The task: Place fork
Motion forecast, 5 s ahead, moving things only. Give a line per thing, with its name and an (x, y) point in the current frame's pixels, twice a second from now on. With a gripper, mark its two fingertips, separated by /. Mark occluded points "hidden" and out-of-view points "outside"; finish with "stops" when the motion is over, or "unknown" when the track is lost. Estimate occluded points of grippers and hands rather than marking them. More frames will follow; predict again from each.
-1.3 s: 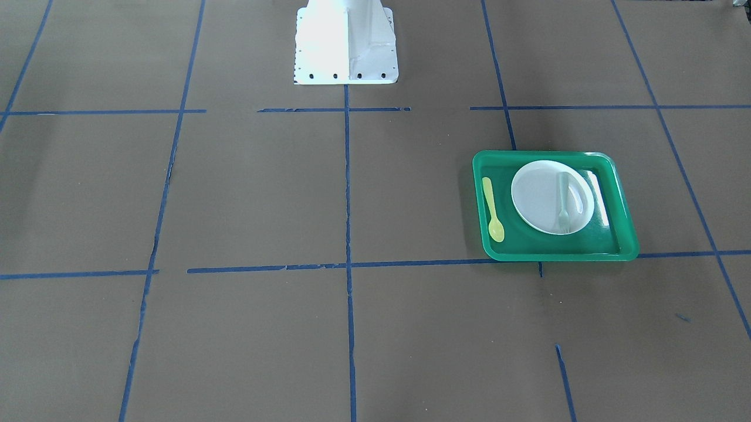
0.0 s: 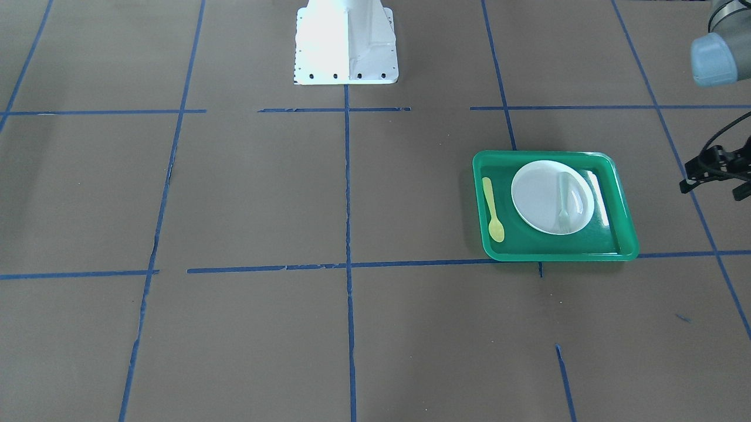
pale green plastic fork: (563, 202) (563, 202) (563, 202) (563, 202) (565, 199) (566, 195) (580, 193) (603, 192) (609, 195) (607, 198) (602, 202)
robot's left gripper: (731, 196)/(684, 188) (640, 198)/(598, 194) (594, 199)/(556, 197) (580, 201)/(546, 198) (570, 201)/(548, 199) (561, 198)/(555, 197) (581, 183)/(574, 182) (601, 187)/(595, 187) (608, 192)/(601, 192) (616, 194)/(594, 193) (655, 193)/(617, 193)

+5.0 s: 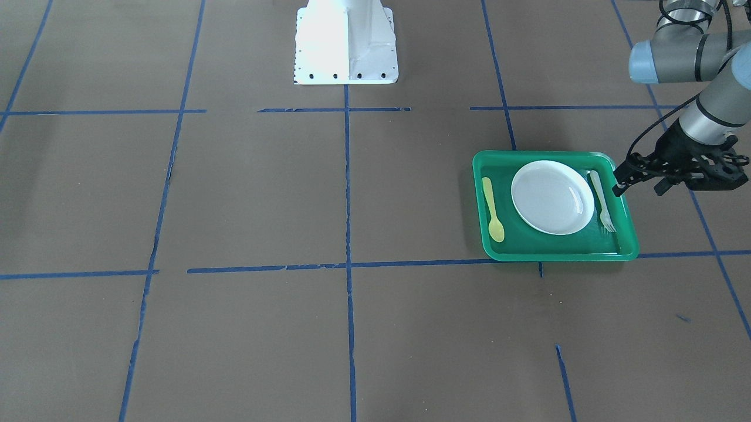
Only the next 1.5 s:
robot's left gripper: (655, 193)/(617, 193) outside/(710, 177) outside outside

